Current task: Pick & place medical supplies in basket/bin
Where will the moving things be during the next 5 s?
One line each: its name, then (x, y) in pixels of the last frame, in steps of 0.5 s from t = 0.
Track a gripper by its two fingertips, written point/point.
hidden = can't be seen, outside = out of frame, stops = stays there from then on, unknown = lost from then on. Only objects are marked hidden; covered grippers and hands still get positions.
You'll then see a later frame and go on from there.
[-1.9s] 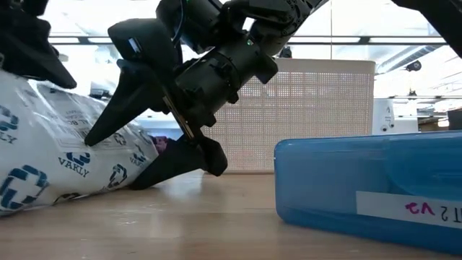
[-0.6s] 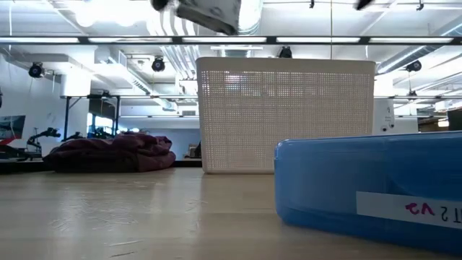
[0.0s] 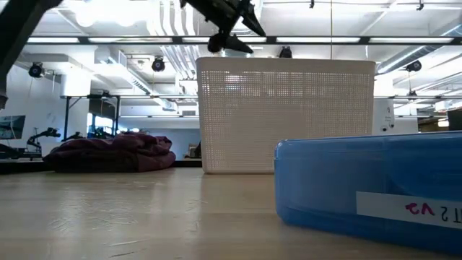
blue first aid kit: (386, 191) (386, 191) (386, 191) (386, 191) (357, 192) (383, 188) (386, 188) (383, 188) (375, 144) (357, 78) (332, 16)
robot's left gripper: (247, 45)/(258, 30) outside outside (160, 28)/outside (192, 166)/(232, 92) (265, 130)/(287, 97) (200, 77)/(223, 32) (226, 132)/(262, 66) (261, 171)/(303, 109) (274, 144)/(307, 92) (204, 18)/outside
robot's right gripper: outside outside outside outside outside (410, 25)/(409, 112) outside outside (415, 14)/(414, 128) (417, 47)/(412, 129) outside/(336, 18)

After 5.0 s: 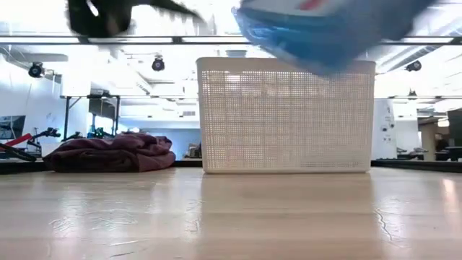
blue first aid kit: (332, 16) (283, 15) (274, 81) hidden hidden hidden hidden hidden hidden hidden hidden
robot's left gripper: (204, 18)/outside outside outside outside (111, 24)/outside outside (105, 11)/outside (104, 18)/outside (109, 35)/(93, 12) (116, 65)/(104, 48) (116, 78)/(105, 62)
robot's right gripper: outside/(336, 18) (277, 9)/(284, 22) (256, 60)/(269, 75) (282, 31)/(298, 45) (322, 3)/(338, 23) outside outside outside/(361, 11) outside/(375, 31) (407, 29)/(376, 60) (407, 30)/(375, 61)

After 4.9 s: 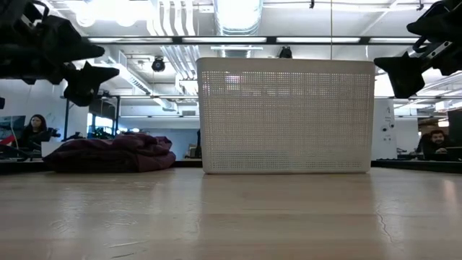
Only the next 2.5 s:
robot's left gripper: (116, 75)/(105, 58) (116, 80)/(105, 65) (116, 81)/(106, 66) stops
robot's right gripper: (407, 30)/(375, 61) (406, 30)/(375, 61) (399, 28)/(371, 59) (391, 37)/(366, 59) (389, 42)/(365, 60) (389, 42)/(365, 61)

